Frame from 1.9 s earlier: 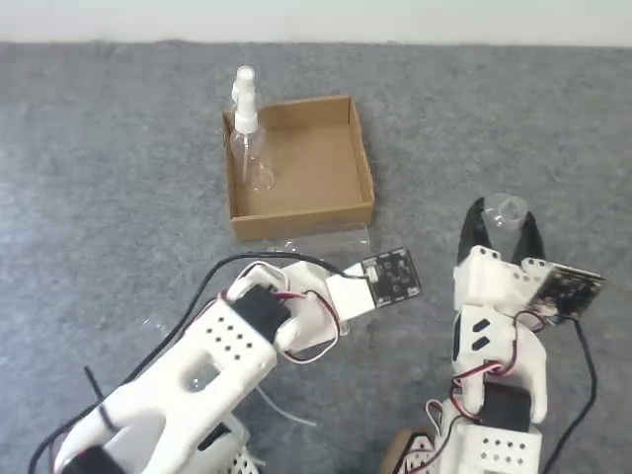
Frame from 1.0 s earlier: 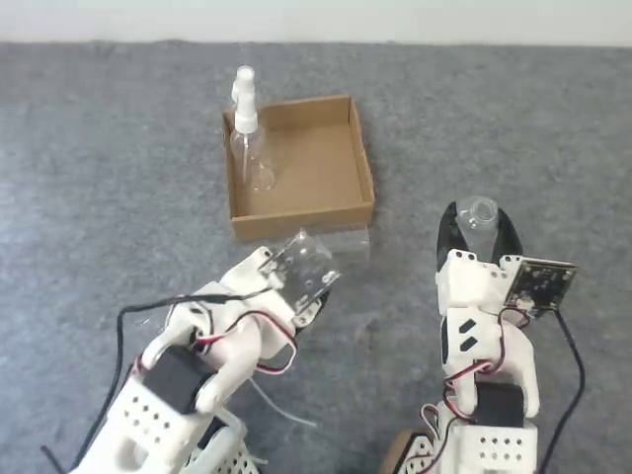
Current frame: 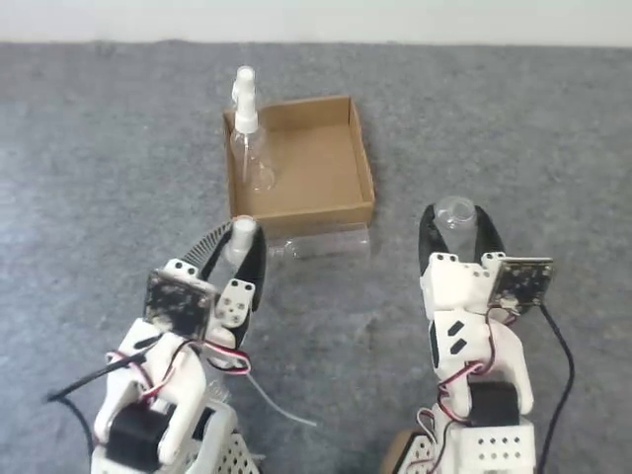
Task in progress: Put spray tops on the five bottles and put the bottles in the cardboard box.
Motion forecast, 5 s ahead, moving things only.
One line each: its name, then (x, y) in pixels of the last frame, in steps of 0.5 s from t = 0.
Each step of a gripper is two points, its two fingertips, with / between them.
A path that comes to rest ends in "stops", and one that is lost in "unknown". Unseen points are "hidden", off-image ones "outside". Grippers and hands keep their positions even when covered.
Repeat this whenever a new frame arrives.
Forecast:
clear plastic bottle: (455, 227) (432, 231) (430, 232) (422, 235) (390, 246) (352, 267) (327, 280) (324, 283) stops
white spray top with tube: (238, 249) (228, 229) (224, 219) (225, 212) (240, 214) (251, 220) (262, 224) (271, 225) (280, 226) (284, 229) (271, 235)
left gripper: (234, 220)/(261, 226) (217, 205)/(248, 207) (208, 194)/(242, 199) (204, 186)/(242, 193) (219, 189)/(259, 198) (231, 193)/(270, 204) (242, 196)/(280, 209) (251, 198)/(290, 210) (261, 199)/(299, 211) (269, 203)/(304, 215) (254, 207)/(290, 221)
right gripper: (431, 205)/(477, 205) (405, 211)/(450, 206) (403, 213)/(448, 207) (395, 217)/(440, 210) (362, 232)/(404, 220) (323, 262)/(361, 239) (298, 281)/(334, 251) (294, 285)/(329, 254) (290, 289)/(324, 257) stops

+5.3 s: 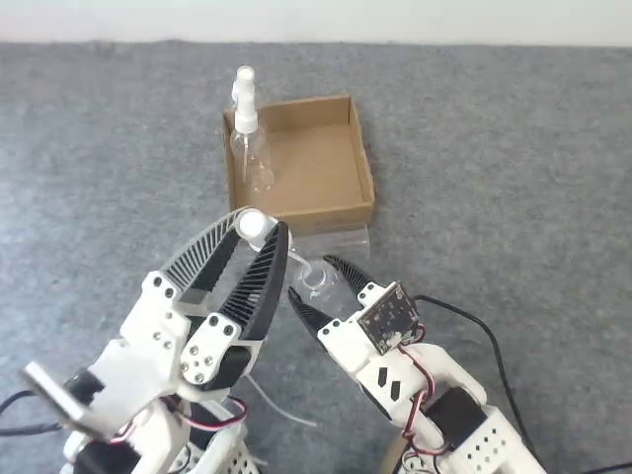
clear plastic bottle: (320, 285) (320, 285) (321, 285) (324, 283) (329, 279) (335, 275) (340, 272) (345, 270) (355, 264) stops
white spray top with tube: (265, 236) (285, 230) (303, 248) (299, 245) (311, 249) (322, 253) (331, 258) (337, 262) (347, 257) stops
left gripper: (246, 207)/(284, 222) (269, 204)/(305, 215) (291, 218)/(323, 234) (290, 214)/(320, 227) (302, 220)/(331, 234) (313, 226)/(342, 240) (323, 232)/(351, 246) (331, 235)/(356, 251) (338, 239)/(361, 255) (339, 240)/(362, 256) (337, 244)/(363, 265)
right gripper: (289, 287)/(324, 257) (290, 288)/(325, 257) (291, 288)/(326, 258) (294, 287)/(329, 257) (303, 281)/(337, 252) (311, 275)/(346, 247) (317, 270)/(353, 243) (321, 267)/(357, 241) (331, 260)/(370, 236) stops

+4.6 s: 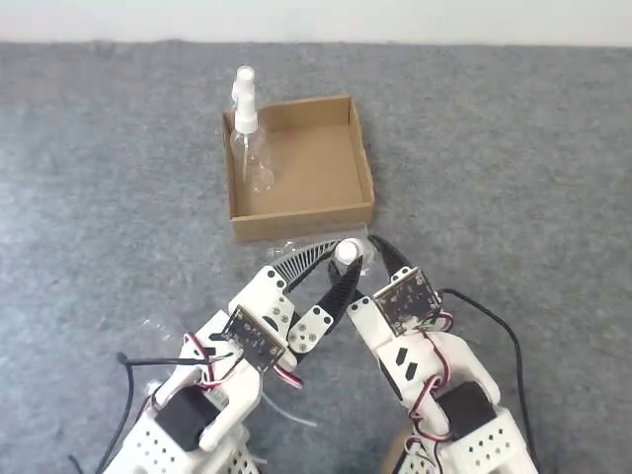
clear plastic bottle: (354, 263) (354, 263) (367, 258) (368, 258) (368, 258) (368, 258) (370, 253) (380, 231) (381, 202) (365, 173) (335, 140)
white spray top with tube: (348, 258) (348, 258) (357, 250) (357, 250) (357, 250) (357, 250) (360, 247) (374, 234) (378, 209) (356, 166) (322, 121)
left gripper: (339, 240)/(362, 256) (337, 245)/(363, 268) (301, 240)/(342, 267) (223, 219)/(249, 229) (162, 224)/(171, 223) (160, 244)/(168, 244) (158, 260)/(166, 260) stops
right gripper: (331, 261)/(369, 235) (331, 261)/(369, 235) (339, 256)/(378, 232) (341, 256)/(379, 232) (341, 256)/(379, 232) (341, 256)/(379, 232) (342, 252)/(382, 227) (349, 231)/(395, 204) (346, 203)/(399, 175) (327, 164)/(377, 136) (301, 130)/(346, 103)

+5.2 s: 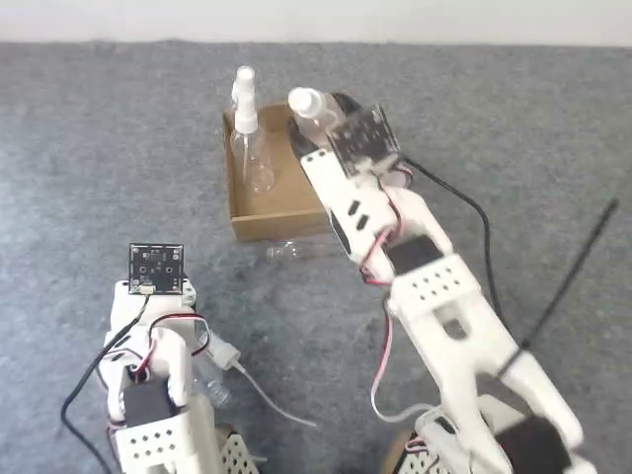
clear plastic bottle: (323, 126) (322, 98) (325, 102) (327, 115) (329, 115) (332, 114) (334, 113) (335, 113) (335, 113) (336, 115) (336, 119)
white spray top with tube: (310, 107) (314, 66) (320, 70) (322, 84) (328, 81) (333, 79) (339, 77) (341, 76) (341, 77) (341, 79) (339, 83)
right gripper: (292, 118)/(335, 94) (299, 85)/(342, 74) (304, 89)/(347, 80) (307, 101)/(349, 92) (309, 97)/(352, 92) (312, 97)/(355, 93) (316, 98)/(359, 94) (317, 99)/(362, 96) (317, 102)/(365, 98) (316, 106)/(367, 100) (315, 111)/(367, 105)

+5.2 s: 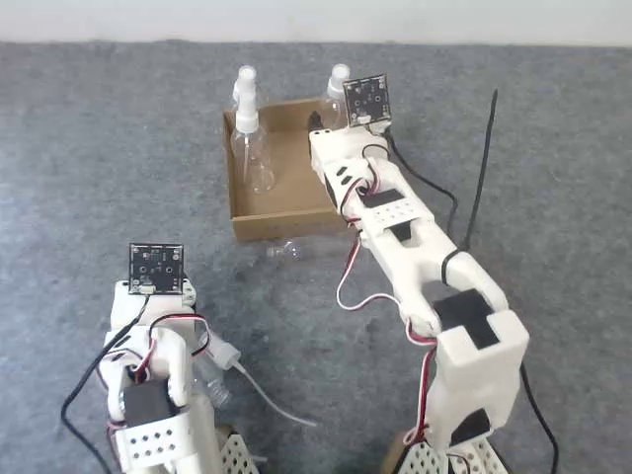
left gripper: (158, 260)/(166, 260) (158, 260)/(166, 260) (158, 260)/(166, 260) (148, 263)/(156, 263) (118, 275)/(125, 273) (62, 305)/(70, 302) (28, 335)/(35, 330) stops
right gripper: (314, 113)/(367, 107) (315, 121)/(368, 114) (322, 152)/(373, 140) (313, 188)/(361, 172) (278, 241)/(320, 216) (238, 306)/(281, 262) (208, 340)/(262, 286) (210, 347)/(259, 293) (237, 322)/(278, 264) (265, 302)/(297, 246) (283, 291)/(307, 240)

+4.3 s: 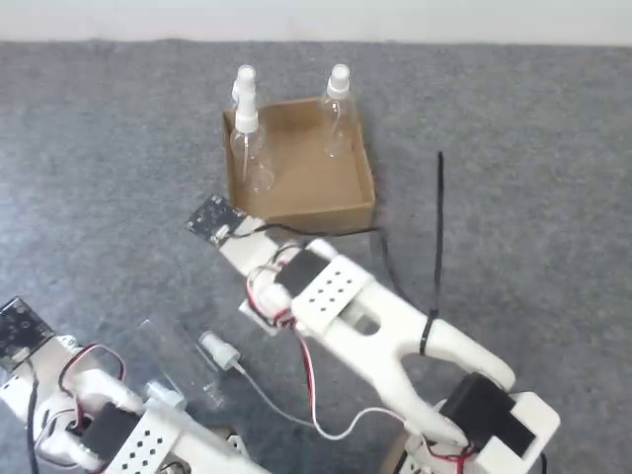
clear plastic bottle: (321, 244) hidden hidden hidden hidden hidden (331, 273) (330, 284) (327, 295) (326, 299) (330, 302)
right gripper: (258, 306)/(293, 249) (276, 295)/(303, 242) (294, 284)/(313, 236) (308, 280)/(320, 234) (315, 287)/(324, 240) (314, 281)/(323, 238) (316, 294)/(324, 251) (315, 307)/(325, 263) (312, 319)/(324, 274) (311, 324)/(324, 279) (315, 324)/(328, 281)

